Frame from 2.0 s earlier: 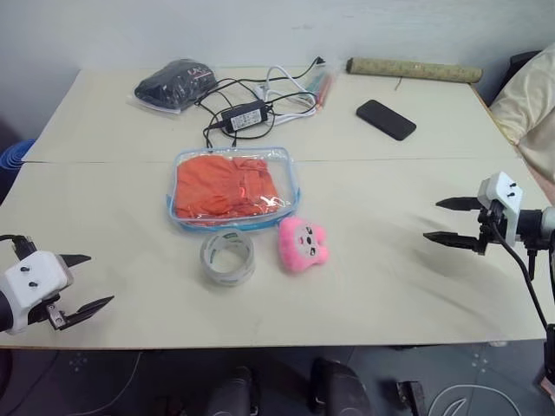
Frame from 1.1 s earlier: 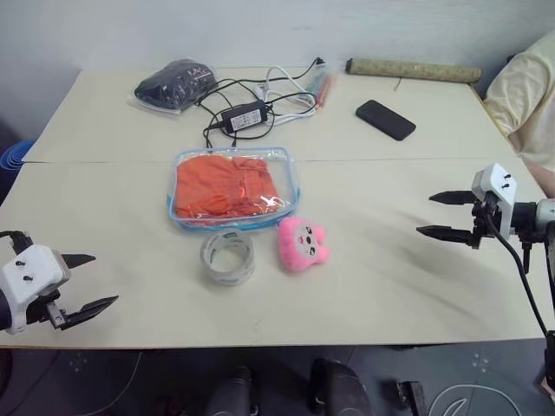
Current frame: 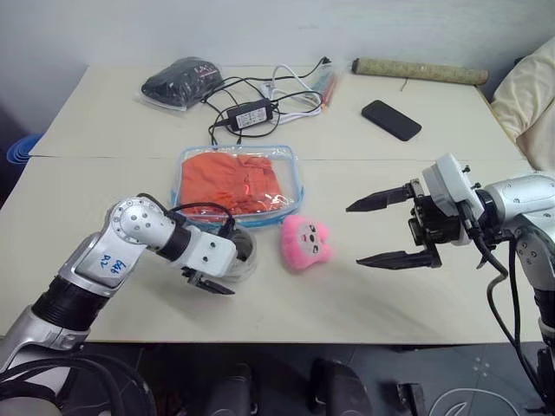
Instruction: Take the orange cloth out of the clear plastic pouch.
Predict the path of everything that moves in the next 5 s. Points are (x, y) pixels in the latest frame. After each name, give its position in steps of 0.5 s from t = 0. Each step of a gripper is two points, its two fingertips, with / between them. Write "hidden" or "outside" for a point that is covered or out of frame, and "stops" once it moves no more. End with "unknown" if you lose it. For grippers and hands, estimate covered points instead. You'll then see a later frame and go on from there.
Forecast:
clear tape roll: (231, 256) (216, 261) (59, 252) (24, 276) (25, 277) (20, 281) (25, 276) (27, 273) (32, 268) stops
clear plastic pouch with blue trim: (237, 187) (233, 187) (233, 187) (225, 188) (225, 188) (222, 189) (228, 184) (244, 195) (276, 224) stops
orange cloth: (228, 185) (225, 185) (225, 185) (217, 186) (217, 186) (214, 186) (219, 183) (234, 196) (264, 222) stops
pink plush toy: (304, 243) (302, 242) (302, 242) (295, 242) (295, 242) (291, 242) (295, 241) (308, 255) (333, 284) (336, 289) (333, 290)
left gripper: (247, 250)/(235, 293) (218, 272)/(220, 287) (68, 257)/(82, 268) (35, 284)/(46, 296) (85, 183)/(105, 231) (198, 192)/(206, 234) (194, 218)/(195, 224) (210, 233)/(210, 237) (235, 260)/(235, 264) (231, 259)/(232, 274) (211, 248)/(219, 293)
right gripper: (345, 210)/(356, 262) (349, 201)/(356, 254) (319, 195)/(330, 248) (311, 199)/(323, 250) (318, 194)/(327, 243) (330, 183)/(331, 230) (330, 187)/(330, 233) (346, 192)/(346, 239) (372, 215)/(377, 260) (375, 235)/(376, 279) (364, 271)/(361, 308)

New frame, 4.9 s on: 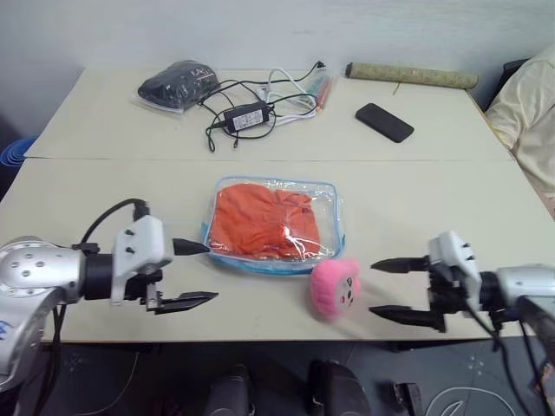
clear tape roll: (35, 264) (35, 264) (35, 264) (35, 264) (33, 267) (32, 267) (32, 267) (30, 270) (26, 273) (25, 275) (29, 271)
clear plastic pouch with blue trim: (275, 225) (275, 225) (273, 224) (275, 220) (273, 220) (273, 220) (273, 220) (281, 216) (287, 213) stops
orange cloth: (264, 222) (264, 222) (262, 220) (264, 218) (261, 218) (261, 218) (261, 218) (270, 214) (277, 211) stops
pink plush toy: (335, 289) (328, 297) (294, 290) (292, 294) (281, 294) (284, 296) (285, 297) (220, 275) (154, 251) (160, 257) (166, 258)
left gripper: (211, 250)/(219, 294) (214, 243)/(222, 289) (221, 238)/(229, 283) (243, 237)/(248, 283) (280, 244)/(275, 290) (286, 272)/(271, 315) (275, 288)/(270, 304) (204, 271)/(205, 279) (136, 250)/(141, 258) (144, 249)/(158, 272) (169, 211)/(182, 255)
right gripper: (370, 266)/(369, 309) (338, 289)/(333, 307) (305, 284)/(302, 296) (303, 280)/(296, 321) (320, 264)/(318, 311) (326, 235)/(327, 278) (327, 247)/(329, 258) (336, 247)/(339, 250) (346, 243)/(348, 247) (346, 237)/(351, 264) (368, 230)/(369, 273)

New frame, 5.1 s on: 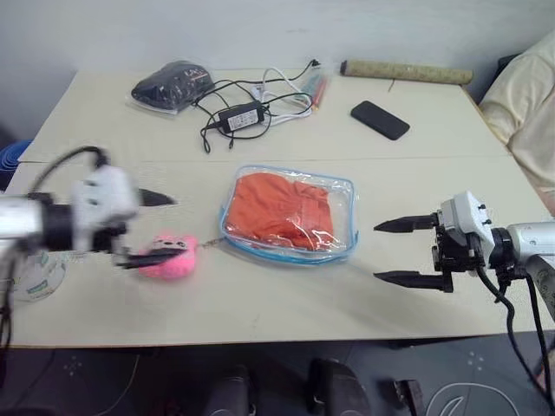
clear plastic pouch with blue trim: (289, 215) (290, 215) (300, 213) (305, 209) (312, 209) (314, 211) (314, 211) (318, 213) (319, 216) (312, 214) (306, 214)
orange cloth: (280, 212) (280, 212) (289, 208) (294, 206) (303, 210) (303, 212) (302, 210) (309, 213) (318, 222) (345, 251) (400, 236)
pink plush toy: (167, 257) (168, 258) (175, 256) (198, 260) (205, 263) (206, 260) (217, 261) (223, 259) stops
left gripper: (175, 202)/(187, 250) (254, 214)/(252, 251) (259, 231)/(258, 235) (271, 211)/(272, 217) (292, 219)/(293, 224) (290, 222)/(292, 226) (299, 213)/(300, 218) (300, 207)/(301, 210) (296, 197)/(298, 200) (281, 201)/(282, 205) (266, 218)/(267, 221)
right gripper: (373, 229)/(373, 275) (356, 222)/(352, 268) (361, 220)/(354, 264) (317, 237)/(313, 250) (317, 227)/(301, 246) (335, 222)/(323, 250) (293, 205)/(277, 236) (294, 217)/(293, 225) (305, 230)/(306, 233) (340, 260)/(341, 263) (403, 236)/(404, 240)

